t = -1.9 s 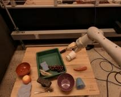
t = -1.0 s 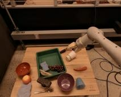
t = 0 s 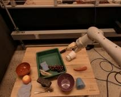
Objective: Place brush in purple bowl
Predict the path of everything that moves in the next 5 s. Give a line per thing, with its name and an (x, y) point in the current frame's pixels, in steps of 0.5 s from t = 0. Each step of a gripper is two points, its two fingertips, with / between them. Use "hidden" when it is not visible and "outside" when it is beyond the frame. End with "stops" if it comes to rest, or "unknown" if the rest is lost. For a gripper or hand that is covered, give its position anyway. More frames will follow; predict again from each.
robot's right gripper: (75, 51)/(67, 49) (73, 45)/(65, 45) (70, 39)/(63, 43) (71, 40)/(64, 43) (73, 43)/(68, 48) (74, 44)/(69, 49) (72, 40)/(68, 45) (71, 39)/(67, 47) (70, 41)/(65, 49) (68, 43)/(64, 51) (69, 44)/(65, 52)

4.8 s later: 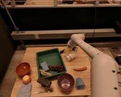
black-handled brush: (69, 50) (69, 50) (69, 50) (67, 51) (68, 50) (70, 48) (71, 45) (72, 49) (71, 57) (61, 64) (57, 67)
white pill bottle: (71, 56) (71, 56) (71, 56) (70, 57) (69, 58) stops
robot's right gripper: (68, 44)/(64, 52) (69, 45)/(65, 53) (68, 47)/(65, 53) (67, 49)/(67, 51) (68, 49)/(68, 49) (70, 48)/(69, 48) (72, 44)/(71, 44) (73, 47)/(73, 47) (71, 54)/(71, 55) (62, 63)/(61, 63) (58, 65)/(58, 66)

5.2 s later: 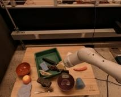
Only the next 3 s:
black-handled brush: (56, 67) (59, 73) (59, 73) (60, 75) (59, 76) (58, 78) (56, 79)
robot's right gripper: (58, 65)/(58, 66) (60, 71)/(60, 71) (60, 71)/(60, 72) (61, 73)/(61, 73) (61, 74)/(60, 75) (60, 73)/(58, 80) (61, 71)/(57, 82)

